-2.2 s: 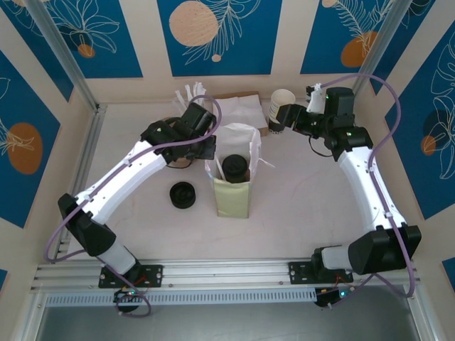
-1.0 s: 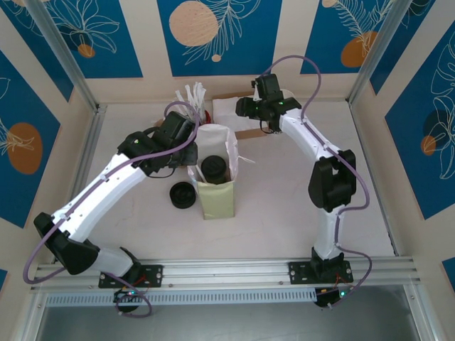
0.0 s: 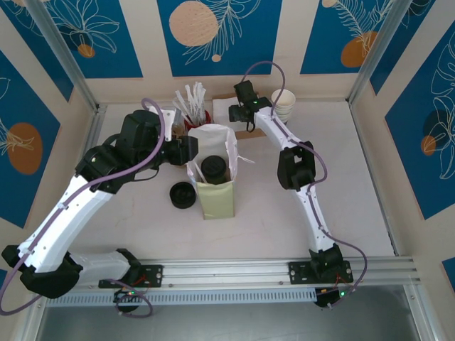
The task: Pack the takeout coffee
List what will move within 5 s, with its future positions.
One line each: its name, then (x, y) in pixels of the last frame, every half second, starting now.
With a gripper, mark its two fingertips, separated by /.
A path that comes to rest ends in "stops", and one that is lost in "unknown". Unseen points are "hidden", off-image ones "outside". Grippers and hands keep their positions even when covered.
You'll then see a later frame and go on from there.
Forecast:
white napkin: (239, 113) (239, 113) (239, 113) (239, 113) (239, 113) (239, 113) (239, 113) (239, 113) (238, 113) (237, 113) (233, 101)
robot's left gripper: (180, 141)/(195, 143) (175, 140)/(191, 142) (175, 141)/(192, 143) (175, 142)/(192, 144) (173, 144)/(190, 146) (173, 148)/(190, 150) (173, 149)/(190, 151) (173, 150)/(190, 152) (172, 151)/(189, 153) stops
robot's right gripper: (234, 115)/(249, 113) (234, 114)/(251, 111) (236, 119)/(250, 116) (238, 118)/(247, 116) (242, 110)/(243, 110) (237, 94)/(248, 93) (233, 111)/(249, 109) (234, 117)/(250, 114) (236, 120)/(249, 118) (239, 120)/(243, 119) (239, 115)/(241, 114)

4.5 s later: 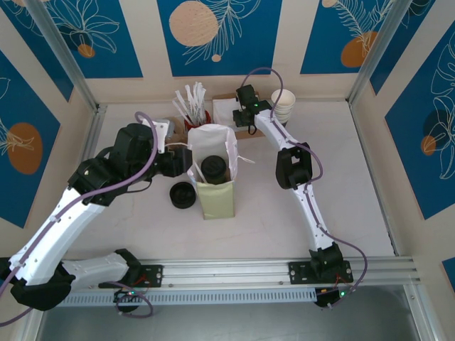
white napkin: (237, 113) (233, 101) (229, 87) (223, 82) (212, 107) (202, 138) (206, 147) (209, 155) (212, 162) stops
robot's left gripper: (172, 152)/(189, 154) (171, 154)/(188, 156) (170, 153)/(187, 155) (167, 150)/(188, 151) (160, 147)/(182, 149) (157, 150)/(179, 151) (156, 151)/(178, 152) (155, 153)/(177, 154) (155, 154)/(177, 155) (146, 146)/(172, 147) (107, 140)/(141, 136)
robot's right gripper: (239, 120)/(243, 119) (239, 114)/(241, 114) (239, 94)/(239, 94) (237, 76)/(238, 76) (217, 121)/(218, 121) (211, 147)/(212, 148) (216, 162)/(216, 162) (221, 166)/(222, 166) (206, 153)/(217, 152) (224, 127)/(237, 125) (285, 127)/(313, 130)

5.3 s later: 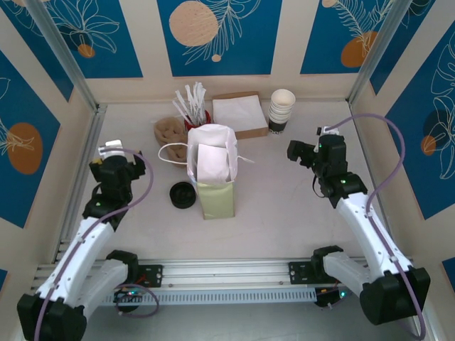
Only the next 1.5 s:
robot's left gripper: (102, 160)/(132, 153) (114, 171)/(140, 166) (124, 166)/(149, 163) (133, 166)/(157, 166)
robot's right gripper: (295, 144)/(322, 150) (289, 161)/(313, 162) (291, 158)/(314, 158) (286, 159)/(309, 157)

